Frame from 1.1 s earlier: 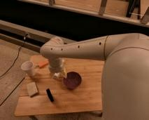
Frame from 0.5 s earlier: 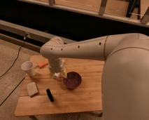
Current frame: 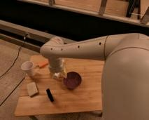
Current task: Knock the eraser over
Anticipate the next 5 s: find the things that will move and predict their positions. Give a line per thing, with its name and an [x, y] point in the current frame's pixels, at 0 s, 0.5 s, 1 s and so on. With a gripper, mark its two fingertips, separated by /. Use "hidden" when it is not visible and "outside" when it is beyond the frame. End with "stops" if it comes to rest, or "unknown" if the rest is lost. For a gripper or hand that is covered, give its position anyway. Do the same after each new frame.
robot's right gripper: [51, 79]/[66, 77] [51, 79]/[66, 77] [52, 79]/[66, 77] [55, 79]/[70, 77] [63, 84]/[72, 83] [66, 89]/[67, 89] [56, 86]/[57, 86] [54, 90]/[55, 89] [56, 89]/[57, 89] [57, 89]/[58, 89] [49, 97]/[50, 96]

